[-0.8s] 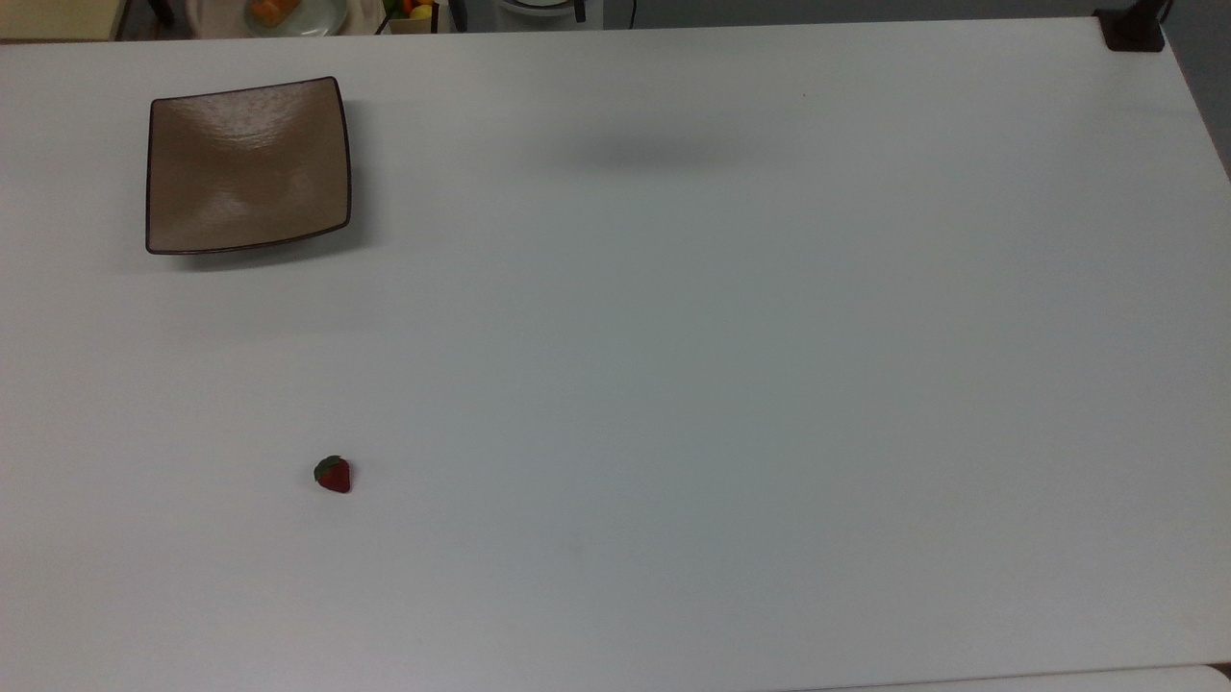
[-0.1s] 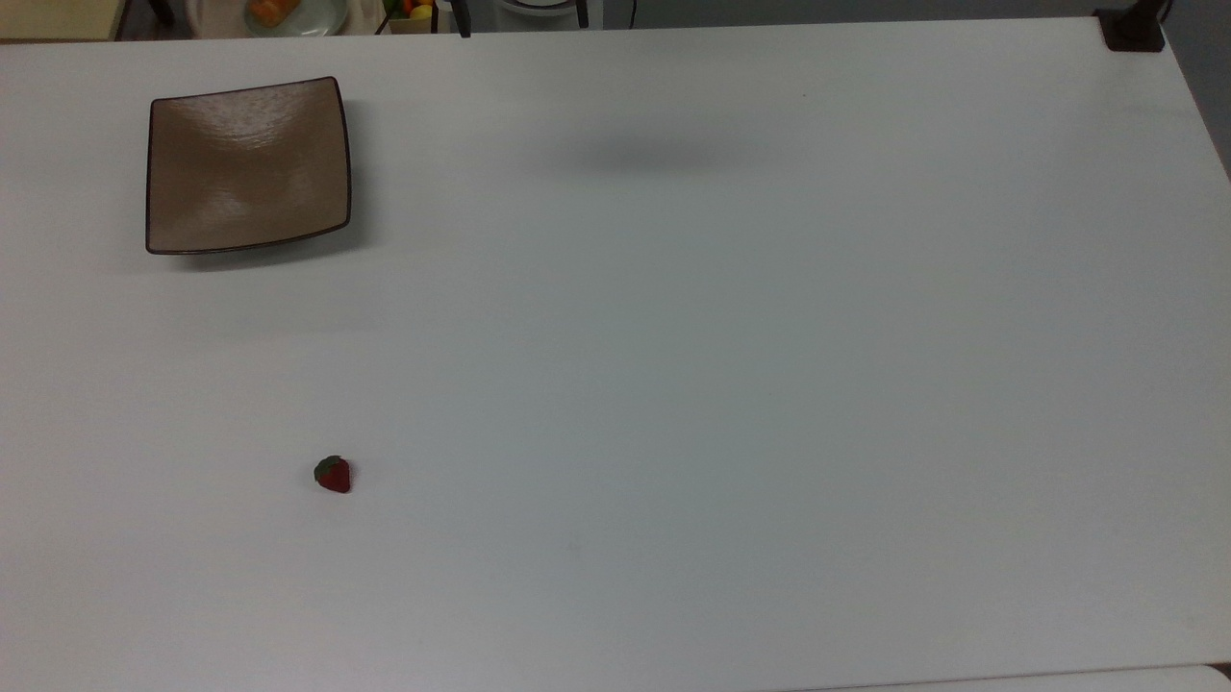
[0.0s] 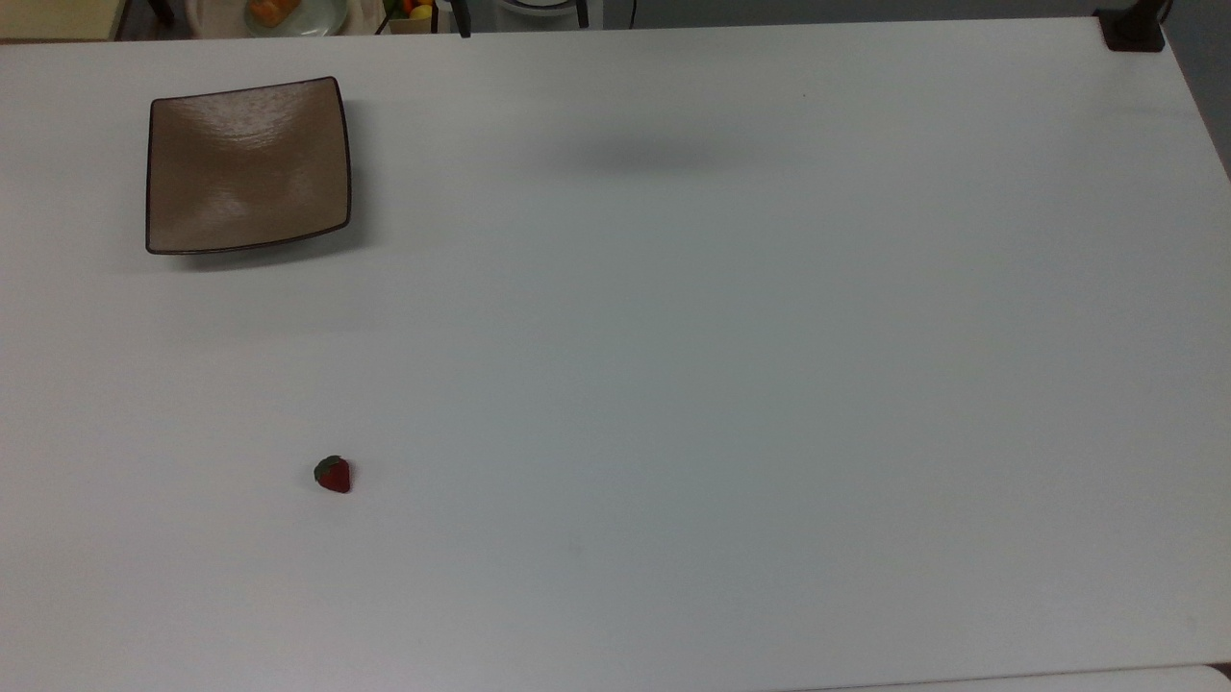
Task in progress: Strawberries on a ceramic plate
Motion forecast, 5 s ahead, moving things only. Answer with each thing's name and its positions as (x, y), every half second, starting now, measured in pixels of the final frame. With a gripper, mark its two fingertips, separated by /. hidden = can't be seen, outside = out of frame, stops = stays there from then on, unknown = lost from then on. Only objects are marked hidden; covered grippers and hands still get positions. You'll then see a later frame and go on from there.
gripper: (471, 29)/(579, 20) (472, 32)/(579, 23) (468, 71)/(573, 64) (411, 151)/(516, 158) (356, 240)/(458, 256) (299, 310)/(403, 312) (275, 378)/(376, 380) (277, 428)/(374, 429) (283, 449)/(378, 449) (296, 472)/(371, 471) (313, 479)/(346, 478)

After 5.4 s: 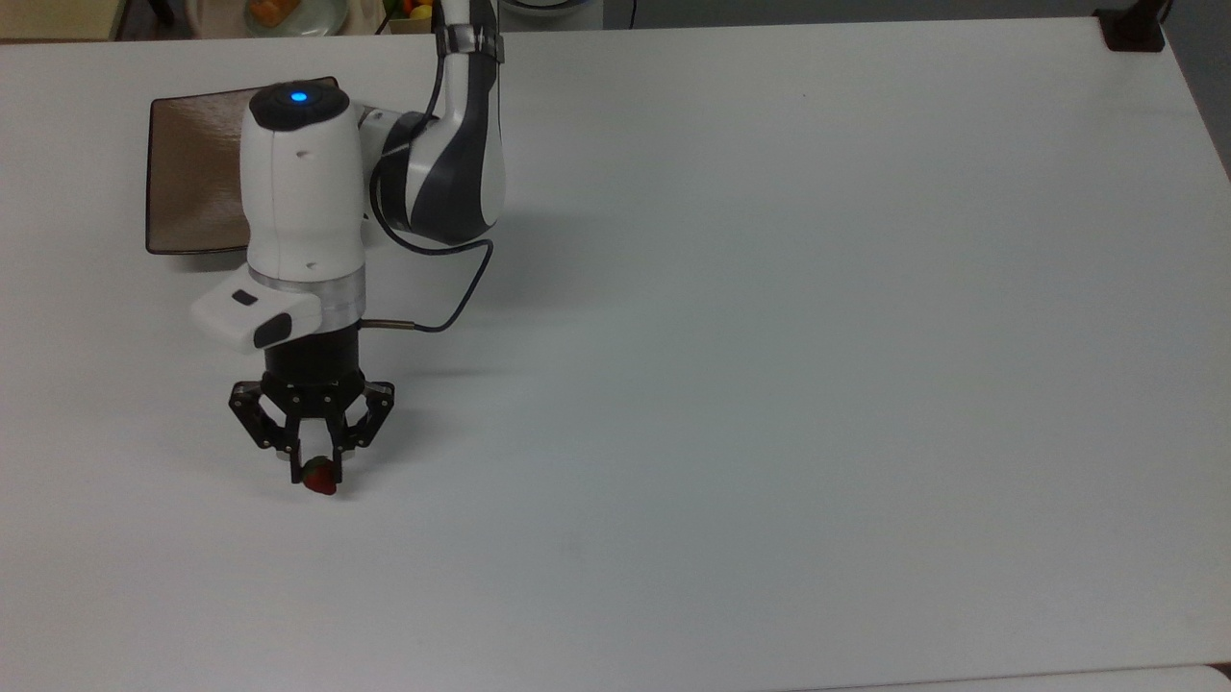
red strawberry: (319, 475) (277, 386) (275, 269) (263, 175) (260, 134) (265, 151) (254, 168) stops
gripper: (299, 478)/(334, 478) (256, 393)/(292, 392) (254, 276)/(290, 273) (243, 179)/(277, 173) (243, 144)/(270, 129) (251, 164)/(275, 148) (238, 180)/(261, 164) (220, 180)/(257, 154) (194, 131)/(270, 84) (242, 15)/outside outside

